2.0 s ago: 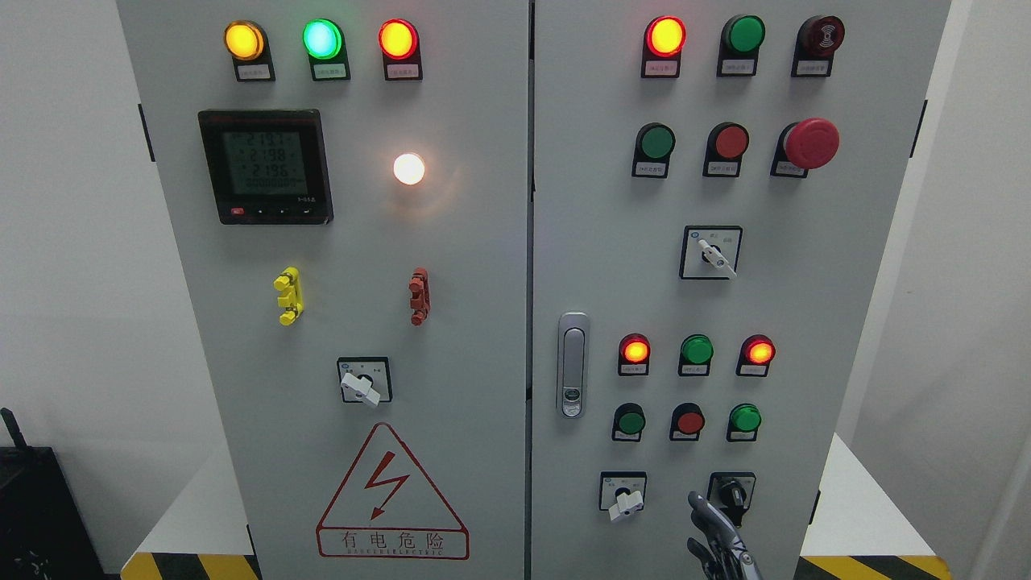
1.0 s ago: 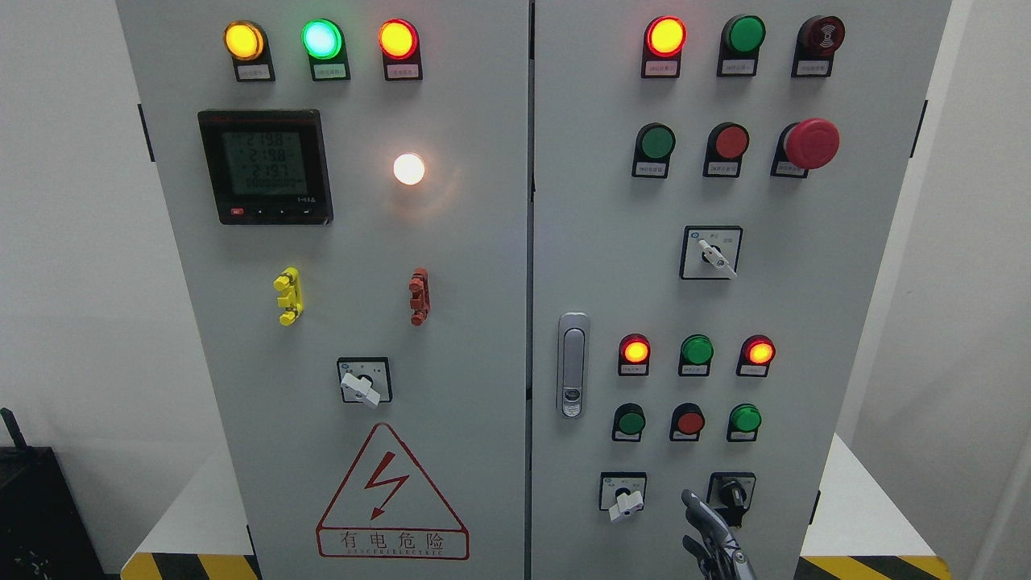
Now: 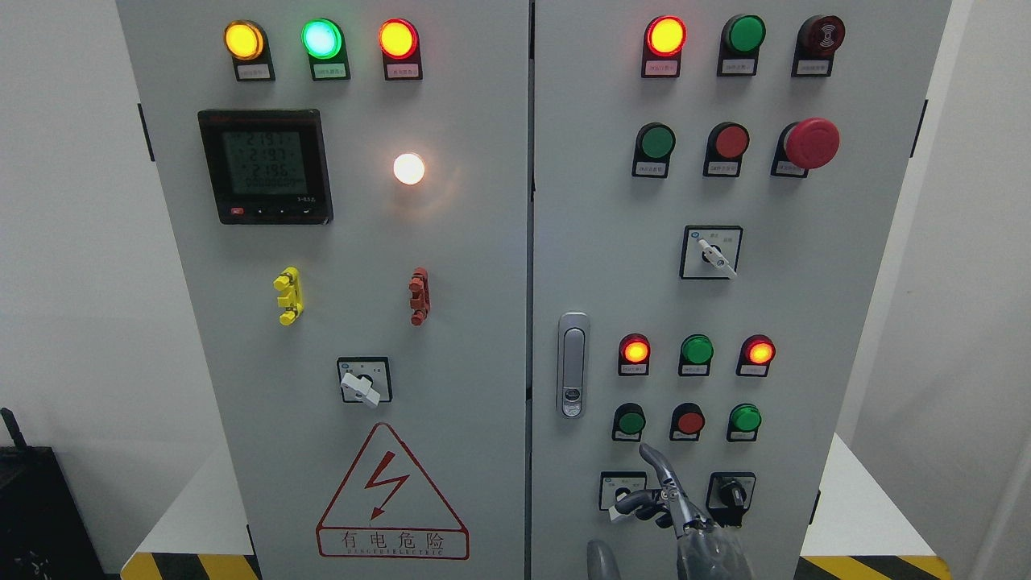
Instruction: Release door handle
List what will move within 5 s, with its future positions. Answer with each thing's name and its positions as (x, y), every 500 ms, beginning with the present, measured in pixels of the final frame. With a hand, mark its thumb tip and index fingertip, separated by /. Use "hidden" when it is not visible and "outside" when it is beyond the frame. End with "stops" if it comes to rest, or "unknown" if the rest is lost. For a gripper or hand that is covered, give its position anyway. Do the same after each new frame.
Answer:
grey robot hand: (596, 543)/(643, 446) (553, 547)/(599, 449) (536, 521)/(576, 429) (533, 495)/(574, 406) (531, 485)/(573, 397) (529, 482)/(571, 394) (528, 482)/(570, 392) (528, 487)/(574, 398) (528, 491)/(574, 400) stops

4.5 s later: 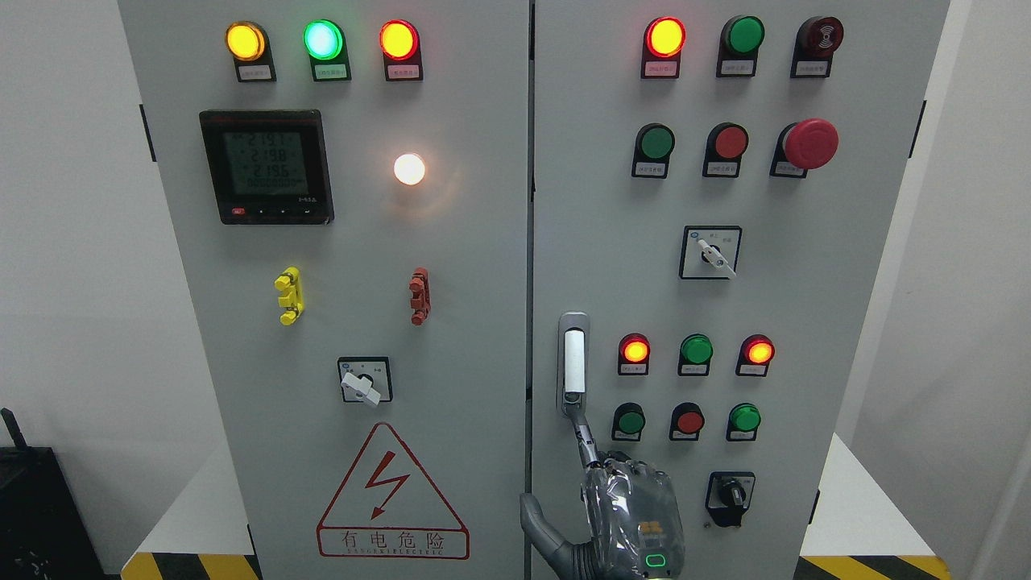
grey robot hand: (525, 496)/(572, 404) (526, 496)/(572, 403) (526, 495)/(573, 402) (527, 495)/(574, 403) (535, 502)/(570, 430) (535, 502)/(570, 463) (534, 491)/(577, 483) (538, 468)/(586, 469) (543, 439)/(592, 439) (548, 411)/(599, 409) (552, 401)/(602, 399)

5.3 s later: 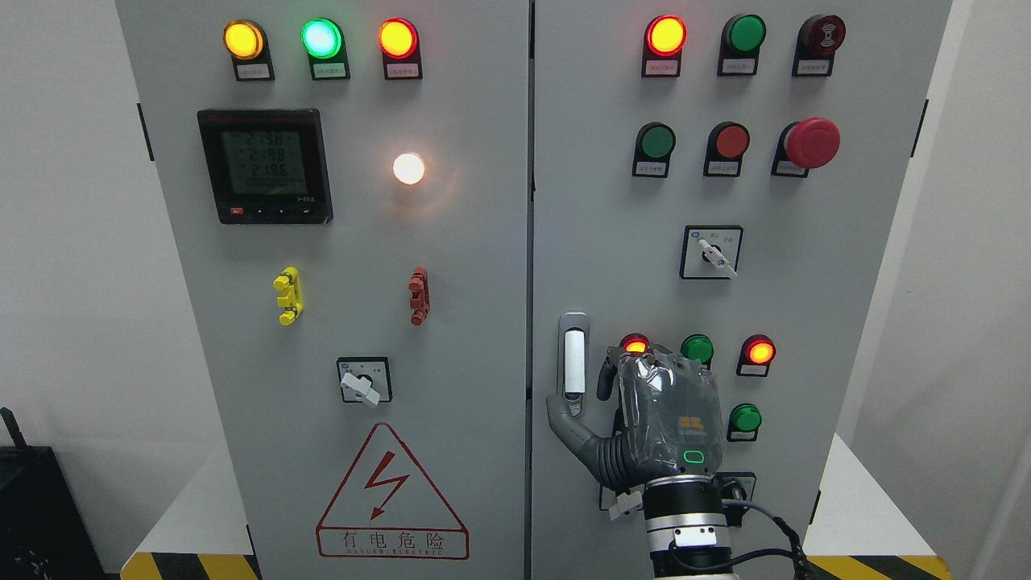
grey robot hand: (553, 398)/(603, 396) (555, 393)/(605, 390) (561, 389)/(608, 390) (566, 386)/(609, 391) (570, 384)/(611, 392) (573, 383)/(613, 392) (576, 382)/(616, 392) (582, 382)/(620, 393) (588, 384)/(625, 393) (596, 383)/(630, 393) (604, 379)/(636, 390)

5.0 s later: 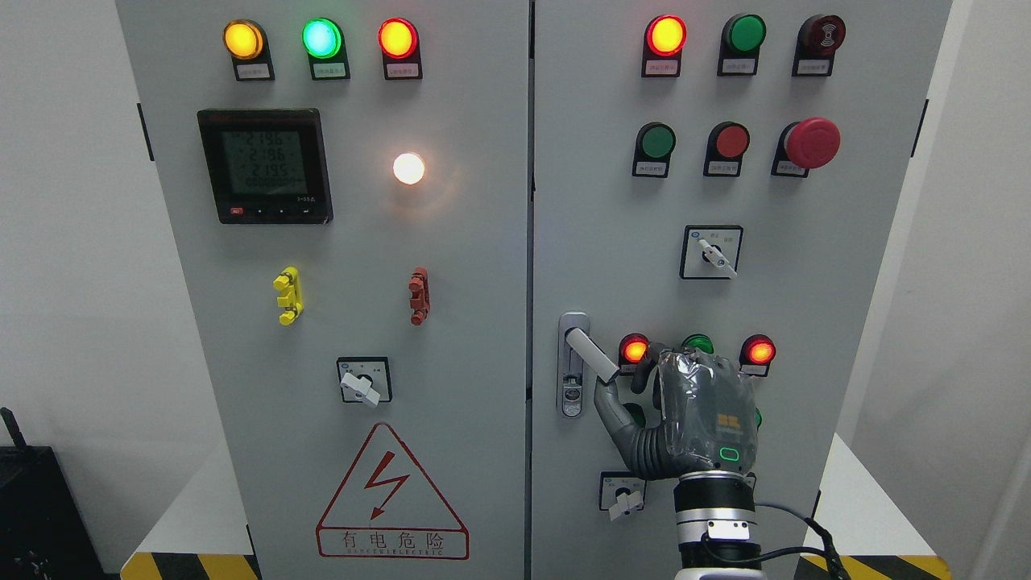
grey robot hand: (604, 379)/(636, 390) (607, 375)/(640, 385) (609, 372)/(641, 381) (611, 368)/(642, 376) (612, 364)/(643, 372) (612, 364)/(643, 372) (611, 365)/(643, 375) (614, 380)/(645, 391) (624, 401)/(653, 405) (661, 431)/(689, 398) (713, 449)/(750, 374)

